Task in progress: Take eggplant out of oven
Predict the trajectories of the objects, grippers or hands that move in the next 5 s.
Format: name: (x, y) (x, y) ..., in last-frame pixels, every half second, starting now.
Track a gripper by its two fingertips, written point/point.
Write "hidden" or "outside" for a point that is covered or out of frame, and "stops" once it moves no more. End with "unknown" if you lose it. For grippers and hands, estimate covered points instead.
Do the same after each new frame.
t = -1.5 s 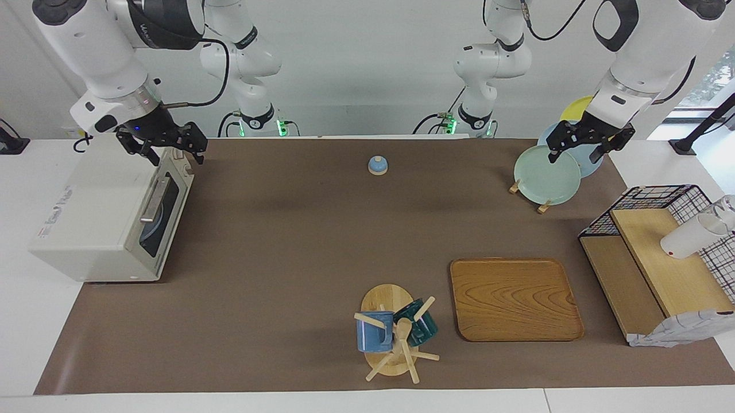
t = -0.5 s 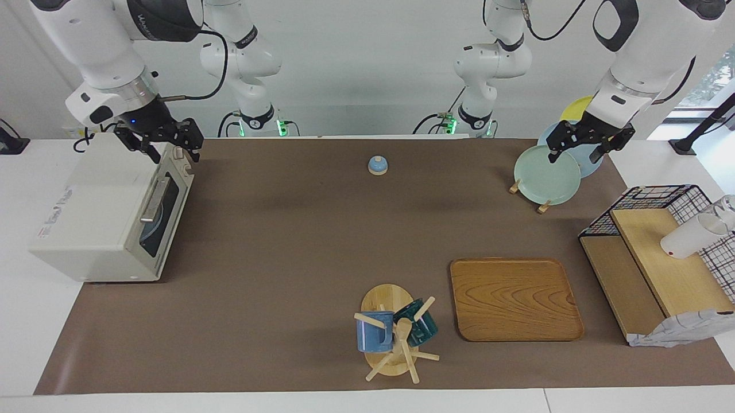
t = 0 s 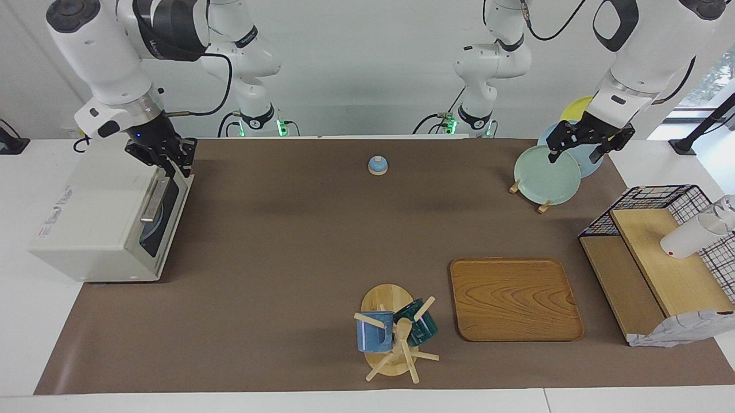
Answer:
oven door with glass window: (164, 216) (164, 216) (165, 216) (176, 217) (191, 223) (200, 232) stops
light blue plate: (160, 220) (160, 220) (160, 220) (160, 220) (160, 220) (160, 220) (160, 220) (162, 221) (163, 222) (170, 222) (267, 211)
dark purple eggplant: hidden hidden hidden hidden hidden (154, 225) (154, 225) (154, 225) (155, 225) (163, 224) (265, 213)
robot's right gripper: (168, 180)/(171, 181) (157, 191)/(157, 191) (161, 192)/(161, 192) (191, 201)/(191, 201) (224, 230)/(224, 230) (230, 246)/(231, 246) (225, 233)/(238, 234) (192, 218)/(209, 220) (192, 222)/(205, 223) (200, 217)/(200, 217) (297, 201)/(298, 201)

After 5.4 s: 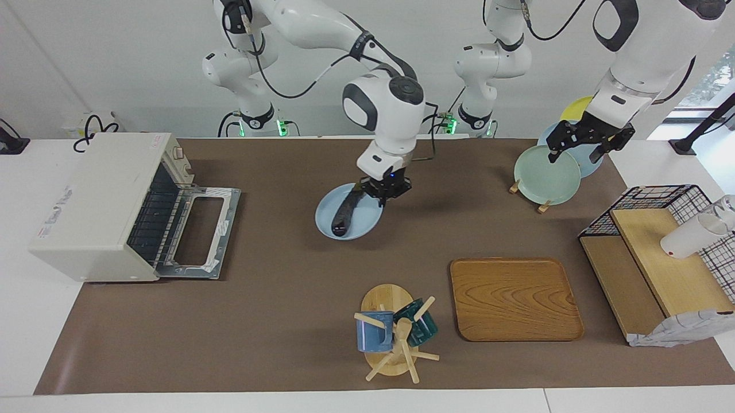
oven door with glass window: (200, 232) (200, 232) (200, 232) (200, 232) (200, 232) (200, 232) (197, 228) (173, 216) (164, 216) stops
light blue plate: (349, 211) (380, 224) stops
dark purple eggplant: (347, 212) (375, 223) (373, 225) (372, 226) (372, 226) (372, 226) (372, 226) (372, 226) (374, 227) (395, 233) (489, 253)
robot's left gripper: (555, 160)/(593, 159) (555, 160)/(593, 159) (555, 160)/(593, 159) (551, 160)/(590, 160) (485, 167)/(523, 172) (399, 190)/(431, 199) (364, 212)/(392, 222) (361, 217)/(388, 227) (371, 225)/(380, 228) (404, 229)/(414, 231) (490, 250)/(500, 249)
robot's right gripper: (383, 207)/(384, 207) (411, 223)/(413, 223) (386, 222)/(398, 223) (289, 227)/(290, 227) (237, 234)/(237, 234) (231, 232)/(232, 232) (213, 216)/(213, 216) (174, 200)/(174, 200) (162, 184)/(163, 184) (182, 181)/(187, 181) (166, 179)/(203, 178)

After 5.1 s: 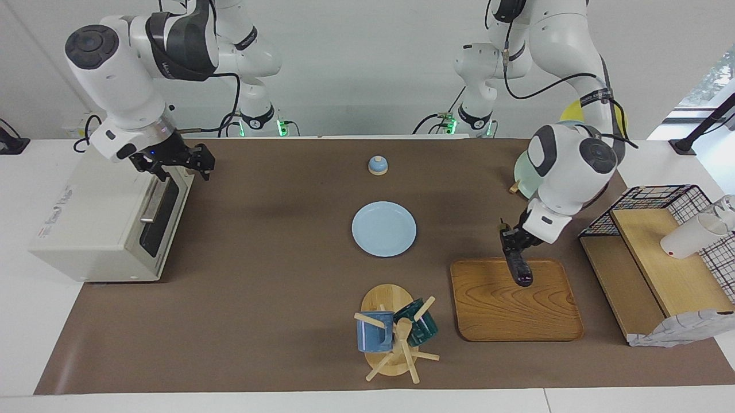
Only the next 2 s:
dark purple eggplant: (516, 259) (526, 282) (519, 287) stops
robot's left gripper: (510, 255)/(519, 254) (518, 276)/(527, 275) (512, 276)/(537, 274) (528, 236)/(561, 235) (546, 162)/(581, 161)

